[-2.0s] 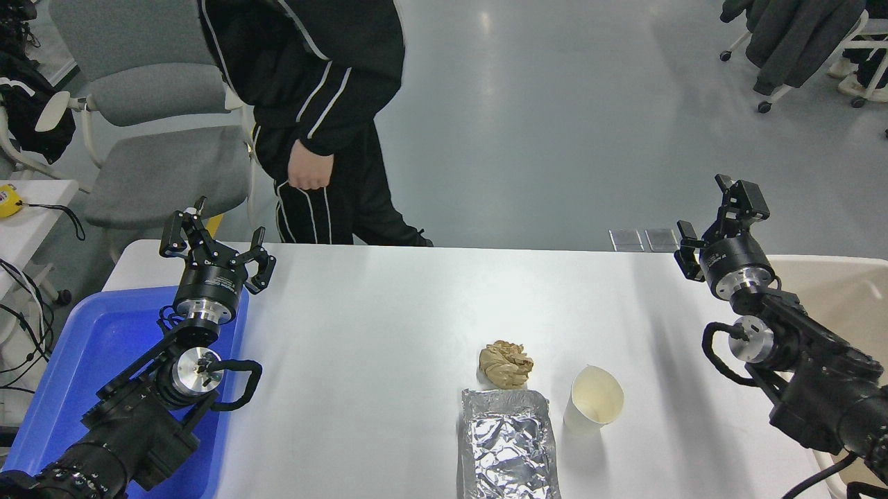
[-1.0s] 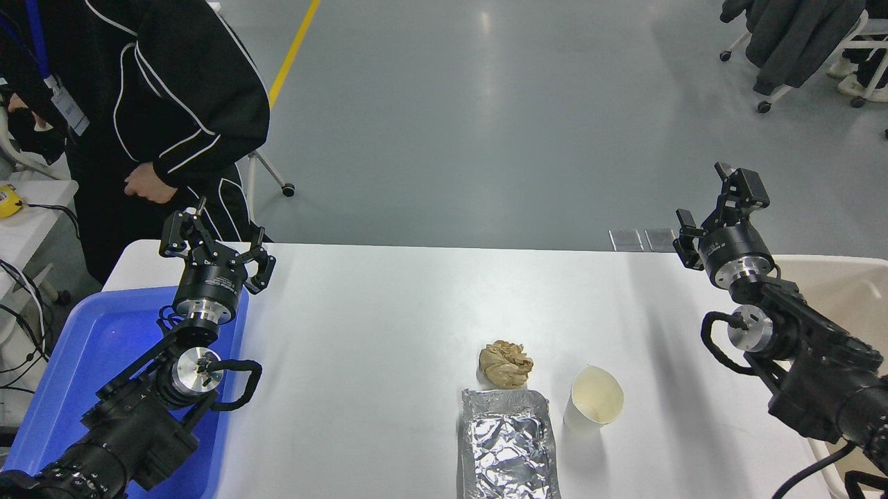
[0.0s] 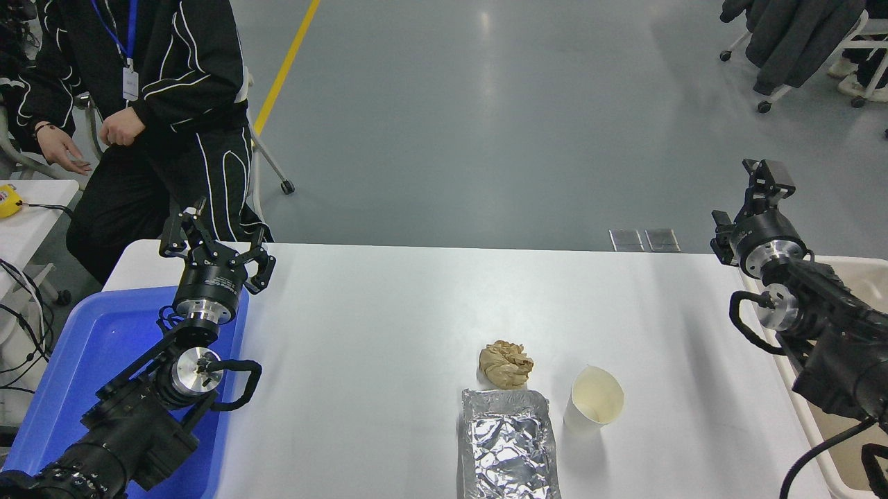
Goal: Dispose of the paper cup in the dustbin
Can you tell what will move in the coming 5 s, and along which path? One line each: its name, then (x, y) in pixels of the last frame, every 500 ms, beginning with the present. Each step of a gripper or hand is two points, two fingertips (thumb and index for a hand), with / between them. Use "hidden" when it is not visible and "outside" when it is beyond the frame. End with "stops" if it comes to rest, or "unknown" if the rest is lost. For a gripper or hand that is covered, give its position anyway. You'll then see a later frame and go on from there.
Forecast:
white paper cup: (592, 399) (592, 399) (592, 399) (592, 399) (592, 399) (592, 399) (592, 399) (592, 399) (587, 386) (575, 330) (593, 194)
right gripper: (746, 161)/(717, 212) (696, 114)/(691, 168) (592, 168)/(603, 166) (545, 267)/(547, 260) (545, 337)/(542, 329) (576, 381)/(572, 372) (585, 398)/(580, 390) (592, 391)/(587, 384) (597, 381)/(592, 373) (586, 325)/(582, 317) (607, 192)/(606, 185)
human hand on the left: (82, 155)/(87, 172) (85, 162)/(83, 183) (71, 165)/(64, 179) (53, 165)/(57, 177) (54, 165)/(57, 177) (60, 165)/(63, 178) stops
human hand on the right: (103, 129)/(103, 141) (133, 155)/(134, 165) (118, 162)/(121, 172) (101, 171)/(105, 180) (103, 172)/(107, 182) (110, 172)/(114, 181) stops

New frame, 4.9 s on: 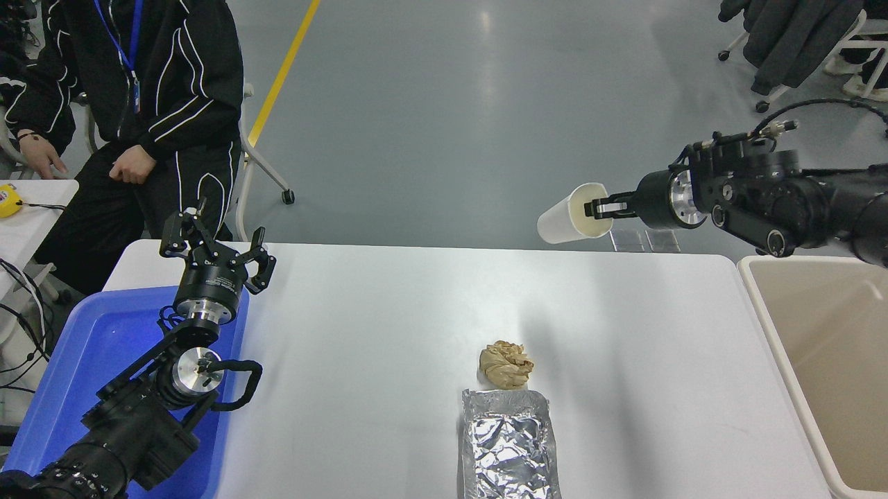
white paper cup: (573, 215) (709, 111) (841, 132) hidden (878, 376) (845, 423) hidden hidden hidden hidden hidden
right gripper: (587, 212)/(586, 205) (720, 113)/(726, 104) (845, 130)/(853, 122) outside outside outside outside outside (810, 6)/(770, 69) (705, 58)/(674, 123) (647, 127)/(620, 186)

